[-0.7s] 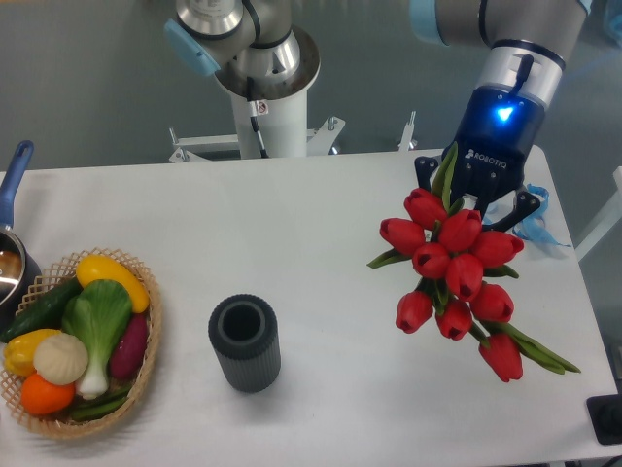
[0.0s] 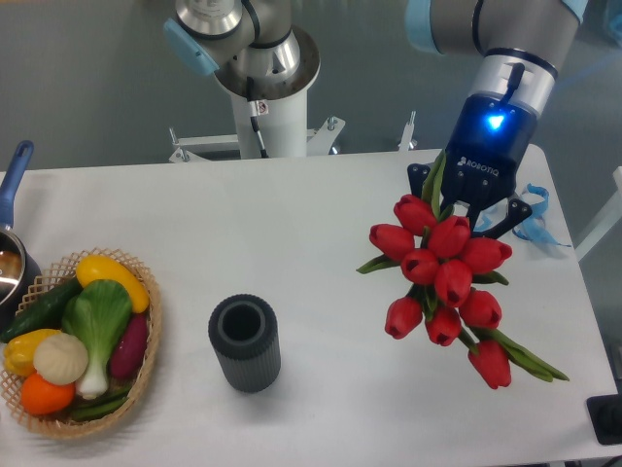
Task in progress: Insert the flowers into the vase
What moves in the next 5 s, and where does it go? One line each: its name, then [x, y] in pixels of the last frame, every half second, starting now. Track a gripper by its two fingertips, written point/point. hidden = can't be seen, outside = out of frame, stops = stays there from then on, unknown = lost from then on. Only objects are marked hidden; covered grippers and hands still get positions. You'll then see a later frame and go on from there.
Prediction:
red tulip bouquet: [450, 276] [360, 258] [253, 243] [201, 245] [205, 265] [223, 290] [238, 310] [244, 320] [245, 323] [252, 321] [239, 311]
gripper: [442, 273]/[427, 267] [379, 288]/[365, 280] [258, 262]/[248, 250] [209, 269]/[202, 258] [214, 285]/[206, 273] [227, 307]/[219, 296] [241, 318]/[233, 307] [246, 325]/[238, 314] [246, 330]/[238, 319] [270, 339]/[245, 307] [302, 336]/[260, 288]

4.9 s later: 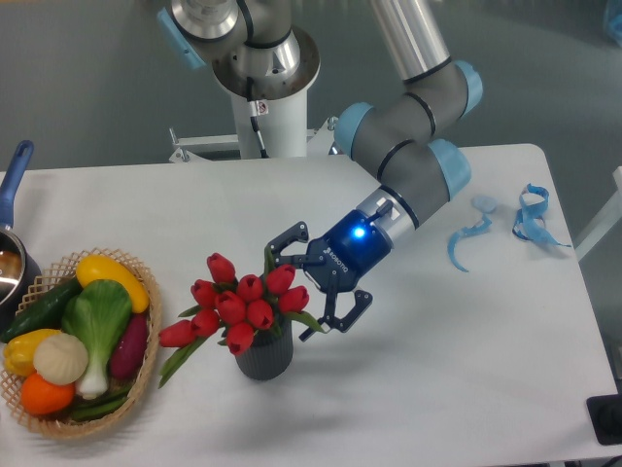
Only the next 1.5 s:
gripper: [301, 337]/[258, 288] [326, 324]/[280, 281] [450, 266]/[389, 242] [525, 193]/[464, 180]

